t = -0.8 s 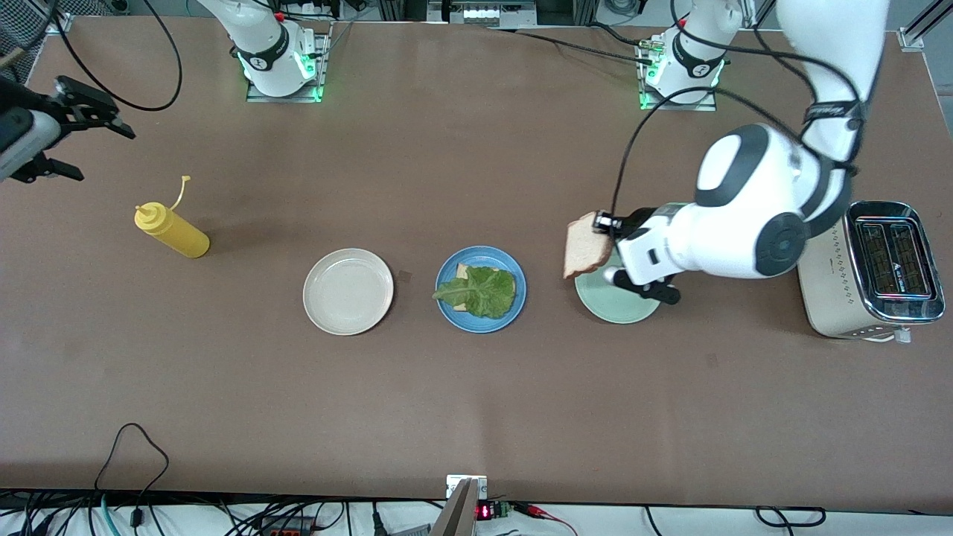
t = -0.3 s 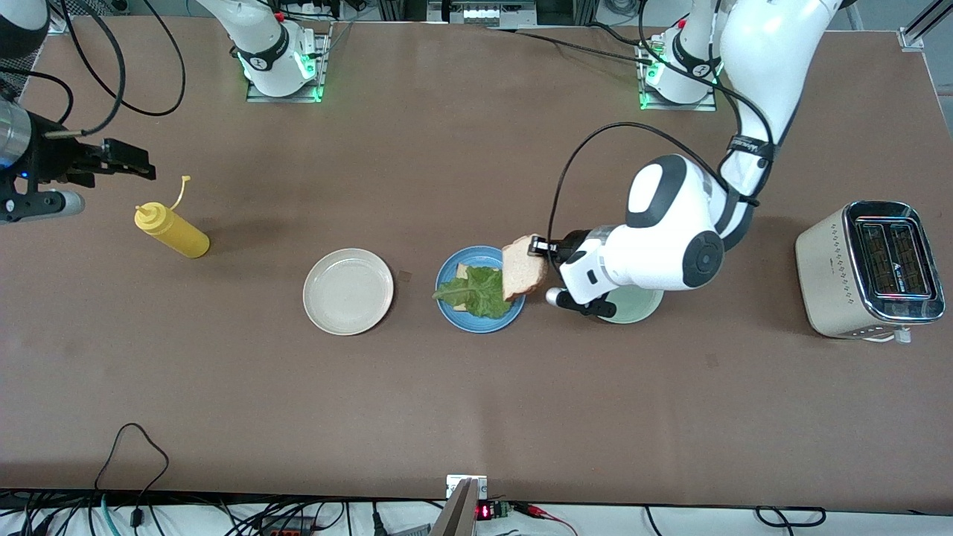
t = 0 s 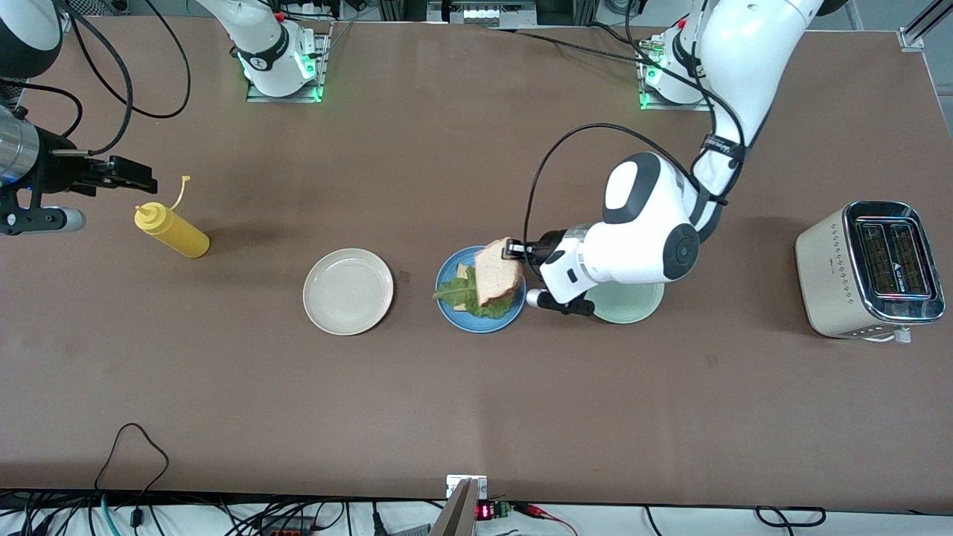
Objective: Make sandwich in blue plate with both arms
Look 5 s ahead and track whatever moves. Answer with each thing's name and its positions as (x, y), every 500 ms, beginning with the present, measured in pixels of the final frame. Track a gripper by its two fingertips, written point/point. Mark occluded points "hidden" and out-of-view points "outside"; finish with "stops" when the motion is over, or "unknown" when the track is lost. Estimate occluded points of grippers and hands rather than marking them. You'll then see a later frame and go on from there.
bread slice: (497, 272) (472, 278) (466, 277) (467, 278) (470, 279) (474, 282) (478, 286) stops
robot's left gripper: (500, 255)/(503, 255) (476, 261)/(480, 262) (470, 260)/(474, 260) (471, 260)/(475, 261) (477, 262)/(481, 263) (482, 266)/(489, 266) (482, 275)/(504, 277) (490, 293)/(523, 293) (505, 296)/(542, 304) (582, 300)/(627, 313) (690, 308)/(743, 312)

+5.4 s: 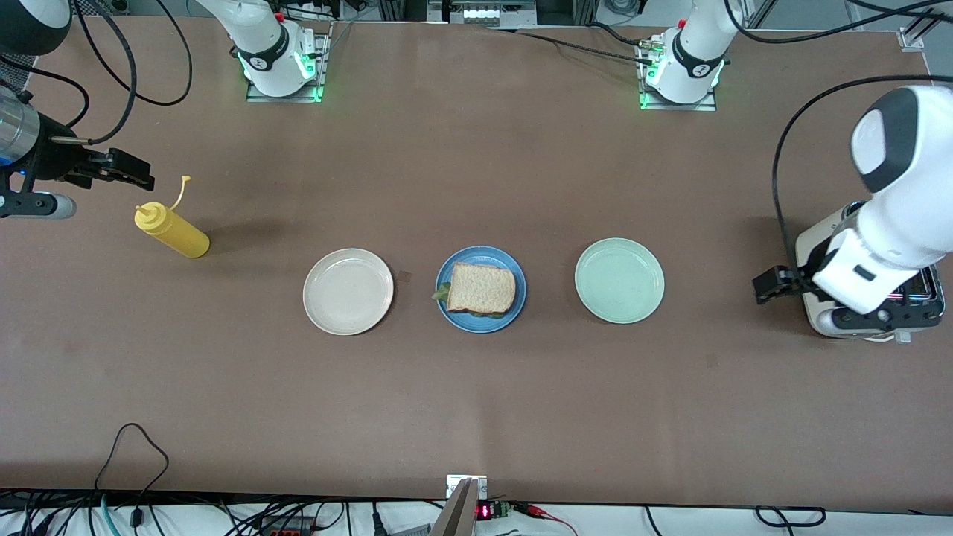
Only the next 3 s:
robot's left gripper: (762, 298)/(818, 295) (794, 251)/(853, 248) (791, 245)/(850, 244) (791, 244)/(850, 244) (785, 240)/(843, 240) (779, 223)/(836, 221) (775, 213)/(831, 212)

